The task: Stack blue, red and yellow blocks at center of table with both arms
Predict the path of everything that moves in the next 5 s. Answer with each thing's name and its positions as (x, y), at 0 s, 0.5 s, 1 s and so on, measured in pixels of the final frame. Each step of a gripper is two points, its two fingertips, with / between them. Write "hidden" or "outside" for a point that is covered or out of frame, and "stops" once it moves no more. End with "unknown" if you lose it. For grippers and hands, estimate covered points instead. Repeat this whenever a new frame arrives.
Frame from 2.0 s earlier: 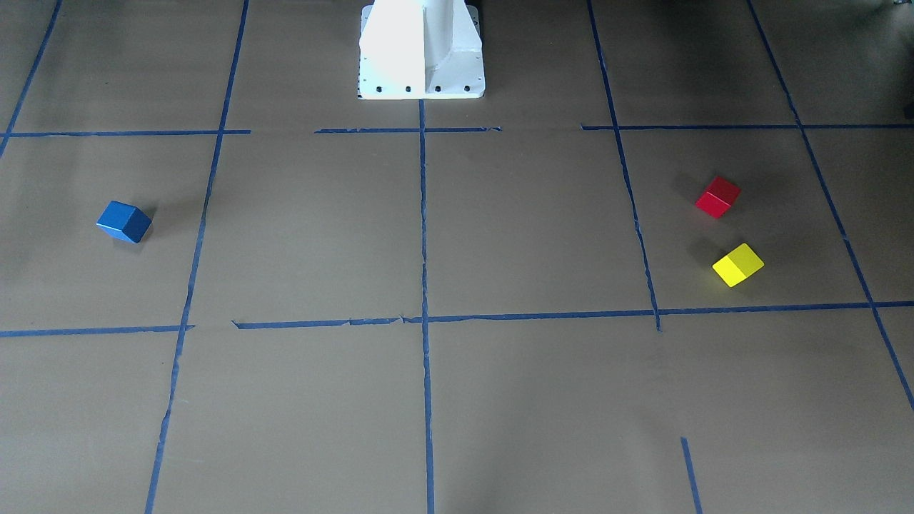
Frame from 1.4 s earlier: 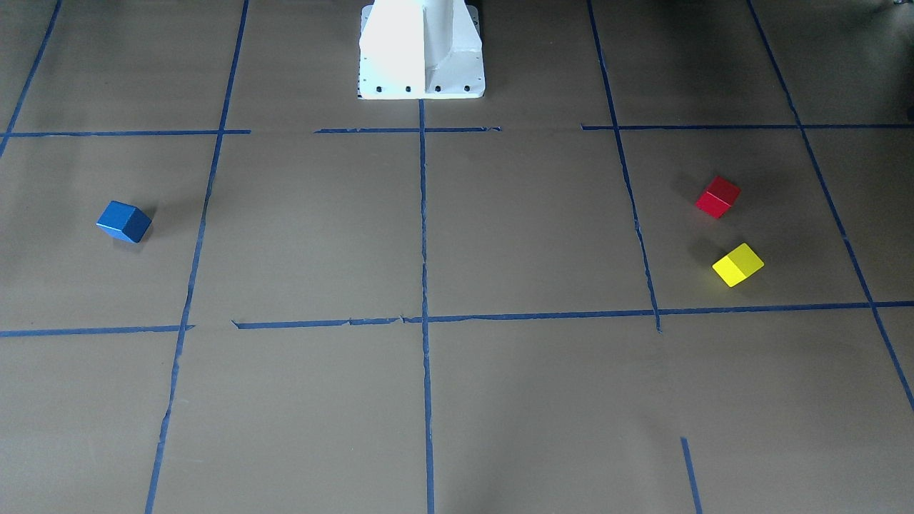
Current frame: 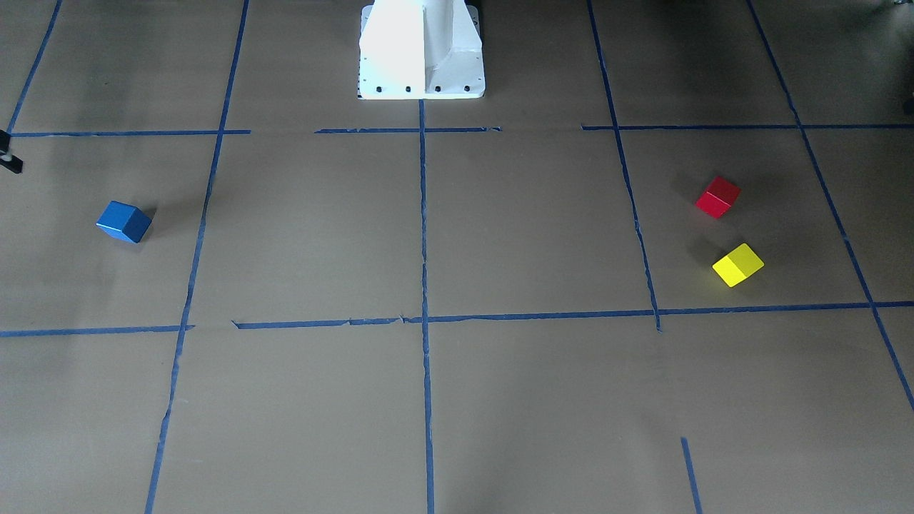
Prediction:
blue block: (124, 223) (124, 223) (124, 223) (124, 223) (124, 223) (167, 215) (244, 204) (339, 204) (415, 205) (420, 206) (424, 208)
robot's right gripper: (20, 169)/outside (120, 202)/(71, 201) (137, 218)/(89, 210) (146, 218)/(98, 211) (146, 221)/(100, 214) (150, 218)/(121, 214) (276, 196)/(249, 195) (400, 188)/(371, 187) (431, 202)/(403, 201) (436, 211)/(408, 210) (442, 208)/(414, 207)

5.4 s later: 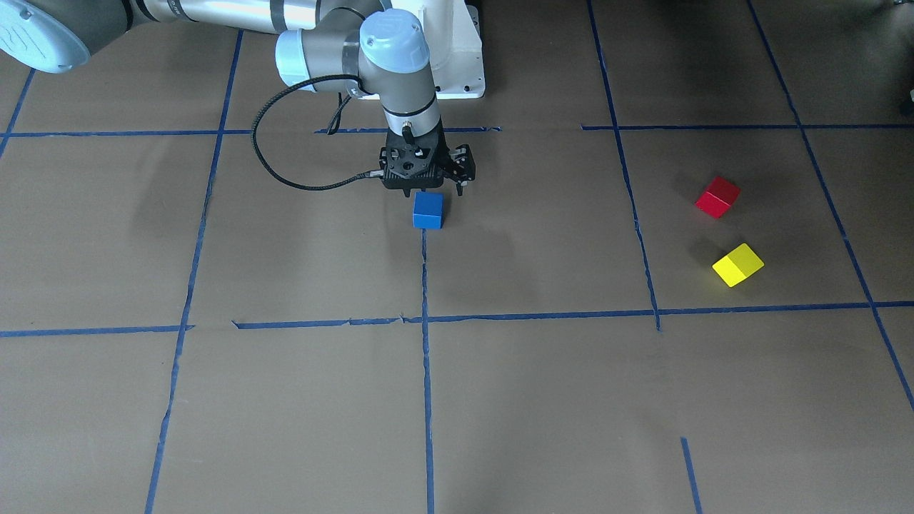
red block: (717, 197) (717, 197) (717, 197) (717, 197) (717, 197) (717, 197) (676, 201) (631, 205) (530, 196) (470, 193) (454, 197)
robot's left gripper: outside/(903, 112) (912, 143)/(864, 135) (835, 183)/(786, 168) (772, 204)/(727, 183) (745, 208)/(702, 186) (737, 207)/(697, 186) (725, 204)/(699, 190) (648, 211)/(623, 198) (534, 204)/(505, 196) (455, 200)/(426, 194) (441, 209)/(412, 203)
robot's right gripper: (459, 192)/(412, 194) (432, 165)/(381, 171) (332, 151)/(281, 154) (279, 141)/(229, 143) (277, 140)/(227, 143) (276, 140)/(226, 143) (276, 140)/(226, 142) (265, 144)/(216, 145) (243, 152)/(194, 150) (231, 157)/(182, 154) (228, 159)/(179, 156)

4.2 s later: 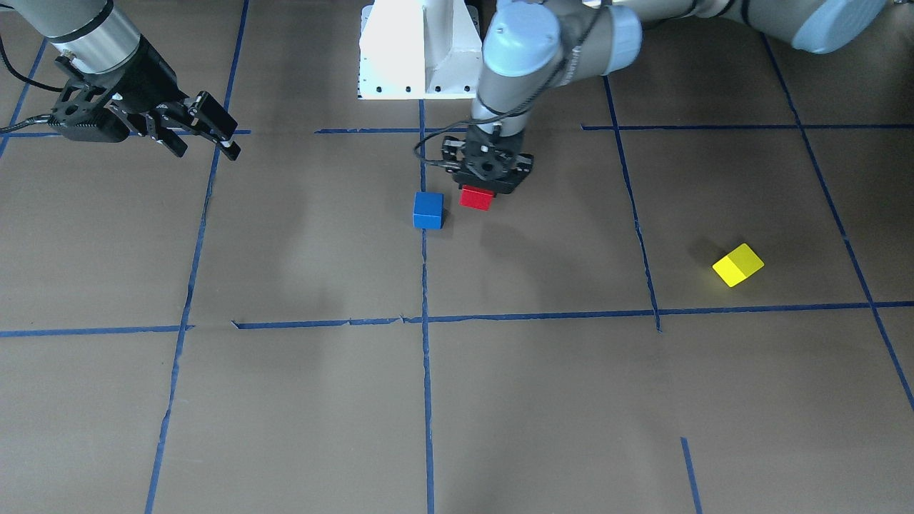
red block: (478, 191) (462, 195) (447, 199) (431, 203) stops
robot's left gripper: (493, 195)/(464, 188) (441, 206)/(411, 200) (445, 209)/(416, 204) (446, 208)/(417, 203) (443, 204)/(414, 200) (442, 202)/(413, 198) (443, 202)/(412, 197) (450, 198)/(401, 191) (479, 165)/(426, 154) (608, 171)/(551, 159) (746, 200)/(691, 191)

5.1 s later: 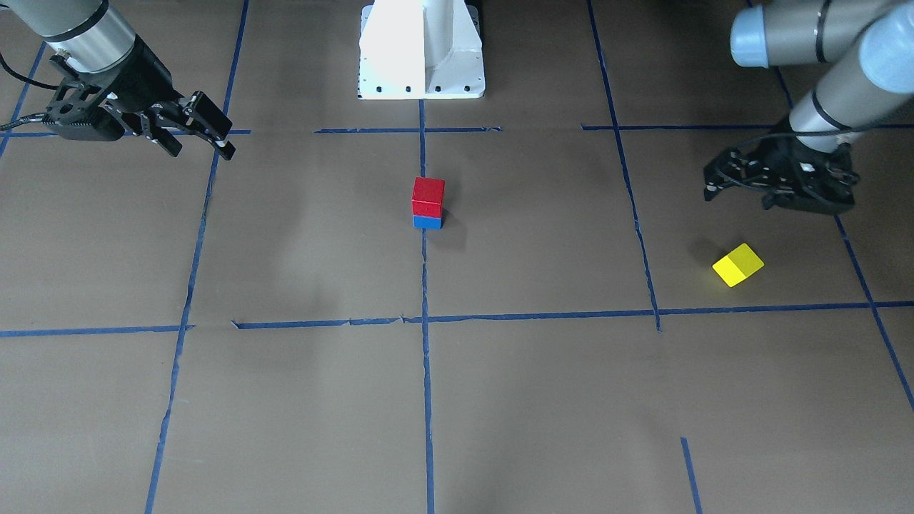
yellow block: (738, 264) (738, 264) (738, 264) (738, 264) (715, 260) (629, 244) (544, 228) (471, 211) (446, 188) (433, 178) (431, 180)
robot's left gripper: (760, 205)/(707, 198) (779, 227)/(737, 238) (770, 245)/(736, 265) (755, 247)/(721, 268) (734, 257)/(713, 268) (711, 270)/(686, 274) (570, 249)/(540, 246) (481, 206)/(449, 202) (458, 183)/(426, 179) (447, 170)/(416, 166) (446, 175)/(416, 171)

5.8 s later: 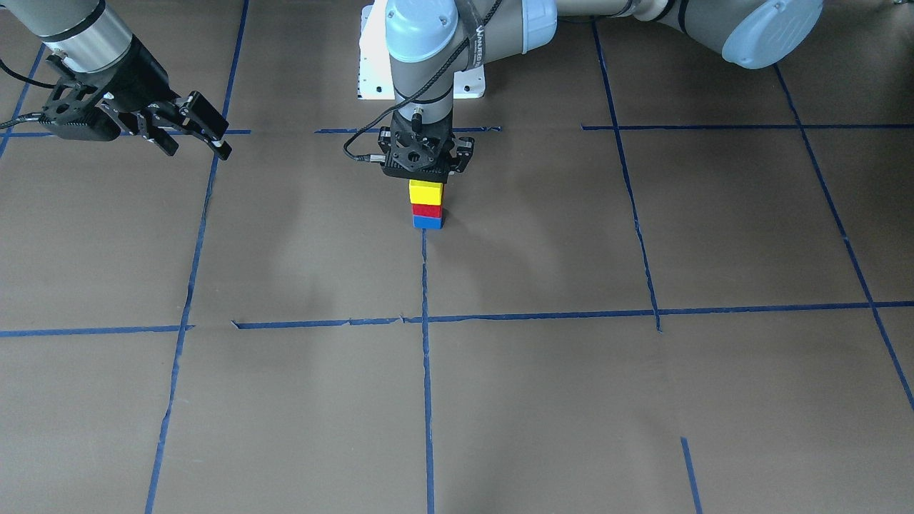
robot's left gripper: (442, 181)/(412, 177) (445, 180)/(413, 176) (452, 174)/(400, 167) (493, 151)/(438, 141) (614, 139)/(558, 126) (777, 149)/(717, 132) outside/(875, 150) outside outside outside outside
robot's right gripper: (226, 155)/(177, 152) (226, 158)/(177, 154) (227, 158)/(178, 154) (216, 159)/(166, 156) (132, 163)/(78, 163) (20, 160)/outside outside outside outside outside outside

